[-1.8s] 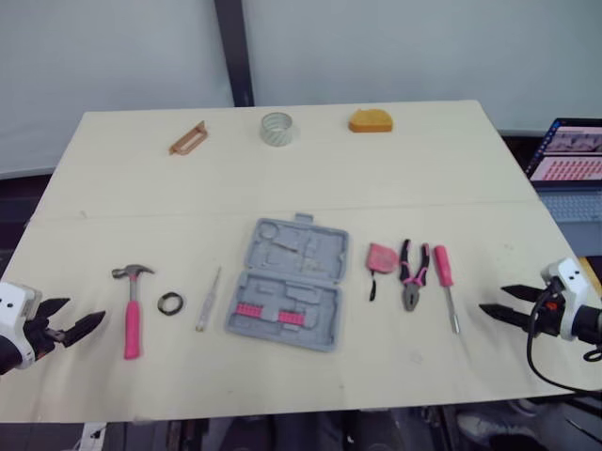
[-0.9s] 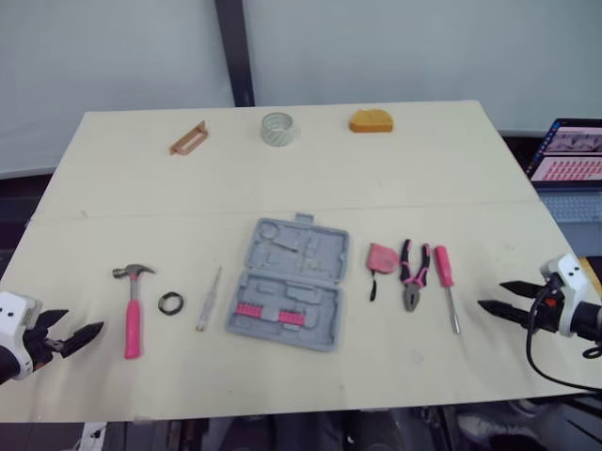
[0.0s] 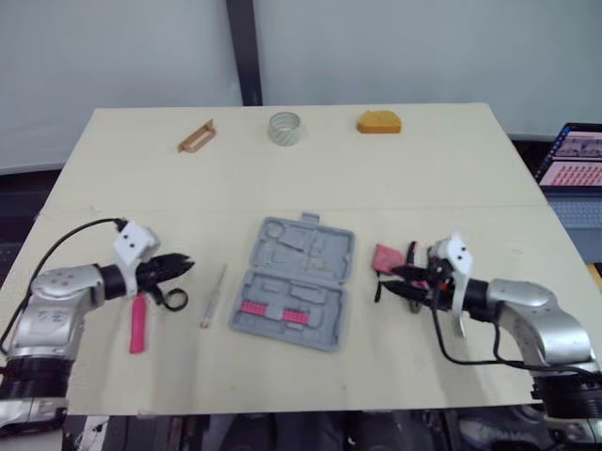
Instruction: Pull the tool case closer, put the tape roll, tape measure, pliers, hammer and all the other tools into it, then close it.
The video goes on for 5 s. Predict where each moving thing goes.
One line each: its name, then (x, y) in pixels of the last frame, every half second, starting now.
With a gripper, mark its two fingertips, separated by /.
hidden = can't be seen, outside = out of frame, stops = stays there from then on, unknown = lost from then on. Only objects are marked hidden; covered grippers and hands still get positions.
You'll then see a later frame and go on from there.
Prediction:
grey tool case: (294, 283) (294, 283) (294, 283) (295, 284) (297, 290) (297, 304) (298, 318) (298, 334) (298, 348) (297, 359) (298, 364)
left gripper: (190, 256)/(196, 263) (224, 262)/(227, 266) (246, 265)/(248, 267) (252, 265)/(254, 267) (256, 272)/(258, 274) (254, 288)/(256, 291) (252, 305)/(254, 308) (250, 324)/(252, 327) (249, 337)/(251, 339) (247, 348)/(248, 350) (247, 353)/(248, 356)
right gripper: (390, 270)/(380, 283) (367, 278)/(362, 285) (351, 283)/(349, 285) (346, 283)/(343, 285) (343, 288)/(340, 290) (344, 300)/(342, 302) (346, 311)/(344, 313) (346, 325)/(344, 327) (347, 335)/(345, 337) (347, 348)/(345, 350) (347, 351)/(345, 353)

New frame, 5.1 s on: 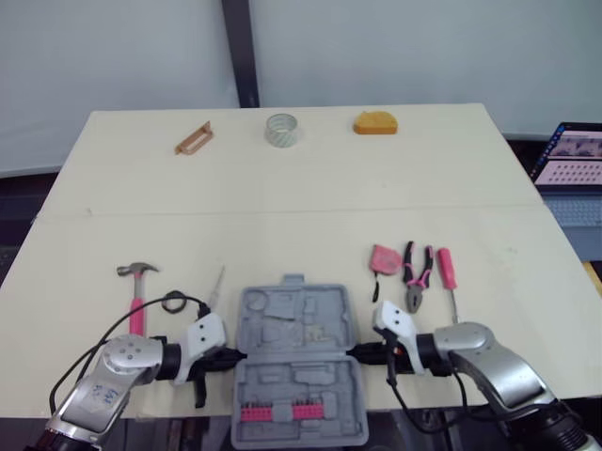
left gripper: (246, 354)/(247, 357) (246, 355)/(247, 357) (246, 356)/(247, 358) (227, 357)/(229, 359) (108, 329)/(134, 339) (25, 323)/(66, 332) (45, 305)/(85, 317) (140, 274)/(166, 302) (140, 283)/(168, 309) (141, 294)/(166, 316) (163, 299)/(177, 318)
right gripper: (347, 351)/(345, 353) (348, 355)/(346, 356) (350, 355)/(348, 357) (365, 346)/(363, 349) (463, 309)/(447, 319) (523, 290)/(498, 303) (513, 287)/(488, 301) (461, 279)/(437, 298) (374, 273)/(365, 309) (316, 269)/(318, 316) (309, 269)/(311, 316)

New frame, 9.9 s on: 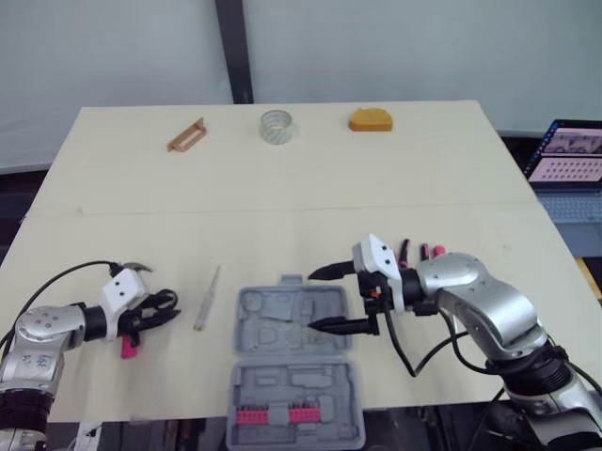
black tape roll: (166, 300) (168, 301) (204, 293) (243, 290) (252, 297) stops
left gripper: (173, 297)/(182, 311) (174, 300)/(178, 304) (210, 294)/(212, 299) (248, 290)/(249, 298) (259, 297)/(258, 303) (261, 297)/(260, 304) (262, 297)/(261, 303) (266, 294)/(265, 301) (264, 294)/(263, 301) (266, 293)/(263, 308) (265, 292)/(265, 314)
right gripper: (307, 277)/(308, 325) (307, 278)/(308, 326) (325, 273)/(325, 321) (338, 270)/(334, 318) (338, 273)/(332, 321) stops

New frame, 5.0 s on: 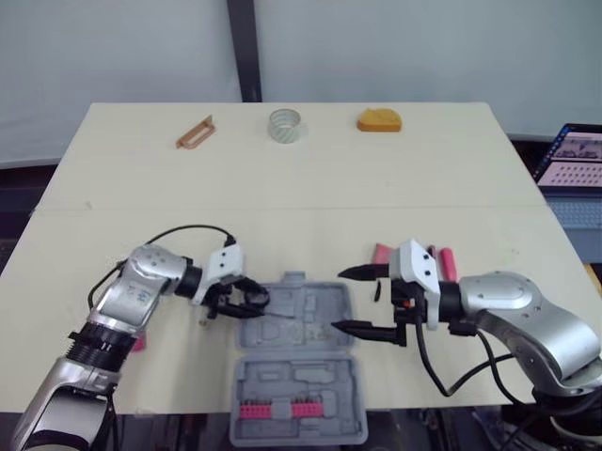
left gripper: (265, 292)/(265, 314) (266, 287)/(268, 298) (267, 289)/(268, 301) (269, 292)/(267, 304) (263, 283)/(267, 302) (207, 271)/(223, 295) (79, 296)/(114, 308) (59, 303)/(98, 314) (103, 283)/(137, 300) (195, 263)/(217, 293) (284, 256)/(294, 297)
right gripper: (337, 275)/(330, 323) (340, 275)/(332, 324) (340, 274)/(332, 322) (340, 272)/(333, 321) (346, 266)/(338, 313) (396, 263)/(383, 299) (490, 276)/(467, 293) (503, 278)/(477, 292) (473, 272)/(451, 290) (424, 270)/(399, 288) (388, 274)/(365, 285)

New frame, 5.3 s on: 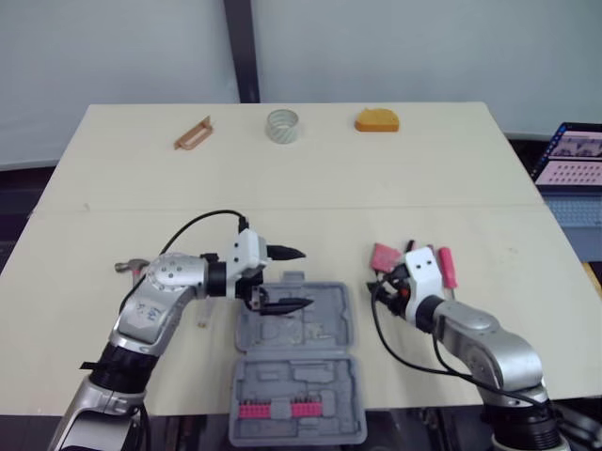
pink tape measure: (386, 259) (384, 259) (384, 259) (381, 278) (383, 314) (385, 346) stops
left gripper: (307, 256)/(314, 301) (312, 254)/(319, 301) (313, 252)/(321, 299) (303, 274)/(306, 320) (297, 291)/(295, 338) (297, 302)/(293, 350) (299, 305)/(294, 354) (303, 309)/(300, 360) (306, 310)/(305, 364) stops
right gripper: (383, 276)/(366, 283) (377, 273)/(363, 284) (377, 275)/(370, 280) (385, 300)/(381, 303) (389, 338)/(384, 341) (387, 372)/(381, 377) (386, 365)/(376, 385) (397, 326)/(398, 374) (378, 326)/(393, 371) stops

